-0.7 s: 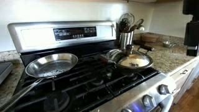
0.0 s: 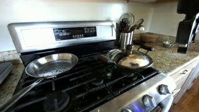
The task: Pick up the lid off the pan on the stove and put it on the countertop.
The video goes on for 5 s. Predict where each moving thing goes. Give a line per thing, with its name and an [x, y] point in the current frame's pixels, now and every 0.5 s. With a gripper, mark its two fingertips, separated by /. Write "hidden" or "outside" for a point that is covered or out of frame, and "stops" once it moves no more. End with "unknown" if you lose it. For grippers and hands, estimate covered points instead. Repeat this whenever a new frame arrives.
shiny steel lid with dark knob: [130, 57] [130, 57] [130, 57] [130, 57] [130, 57] [130, 57] [129, 57] [129, 57] [131, 50] [138, 42] [154, 36]
gripper: [190, 41]/[182, 53] [162, 39]/[154, 47] [155, 41]/[148, 48] [145, 41]/[138, 47] [138, 42]/[132, 48] [134, 46]/[128, 51] [130, 49]/[126, 52] [129, 49]/[127, 51] [130, 43]/[127, 45] [138, 32]/[135, 35] [155, 27]/[151, 30]

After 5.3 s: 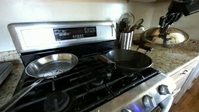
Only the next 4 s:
shiny steel lid with dark knob: [165, 35] [168, 40] [164, 45] [157, 49] [155, 53] [154, 55] [153, 57] stops
gripper: [167, 27]/[161, 29] [174, 33]/[168, 34] [166, 39]/[161, 40] [159, 45]/[154, 46] [157, 49]/[152, 50] [157, 50]/[152, 50] [157, 50]/[152, 51] [157, 51]/[152, 52] [162, 46]/[153, 47]

